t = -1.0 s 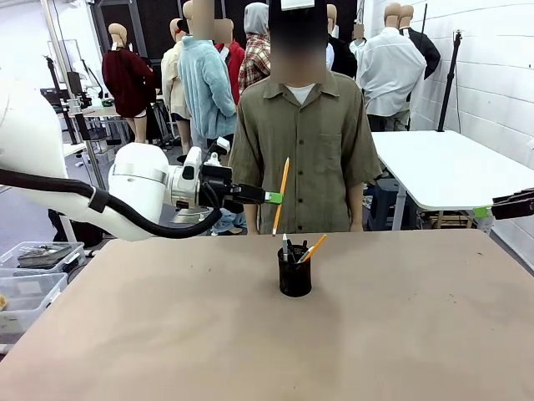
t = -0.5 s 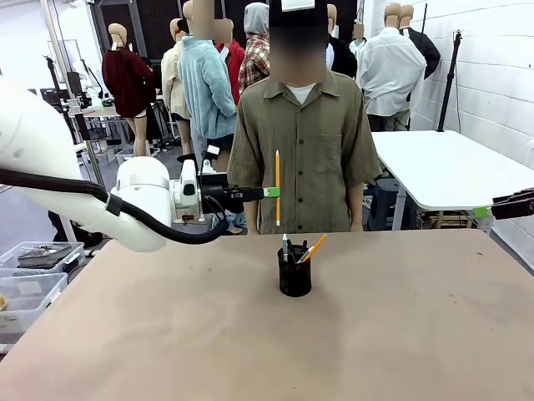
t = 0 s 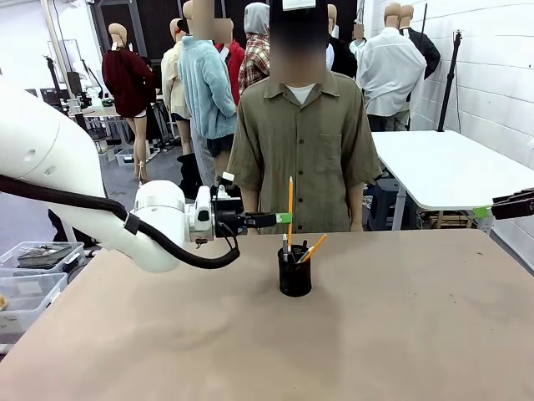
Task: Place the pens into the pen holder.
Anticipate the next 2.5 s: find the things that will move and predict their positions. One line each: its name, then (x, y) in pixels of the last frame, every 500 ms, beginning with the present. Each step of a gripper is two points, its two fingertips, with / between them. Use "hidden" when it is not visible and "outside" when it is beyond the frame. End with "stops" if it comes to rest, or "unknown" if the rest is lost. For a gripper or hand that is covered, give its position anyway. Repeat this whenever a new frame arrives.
yellow pencil: (290, 214) (292, 225) (296, 241) (298, 249) stops
robot's left gripper: (292, 217)/(292, 217) (295, 231)/(295, 230) (296, 231)/(294, 229) (267, 213)/(262, 208) (192, 228)/(187, 223) (147, 242)/(138, 237)

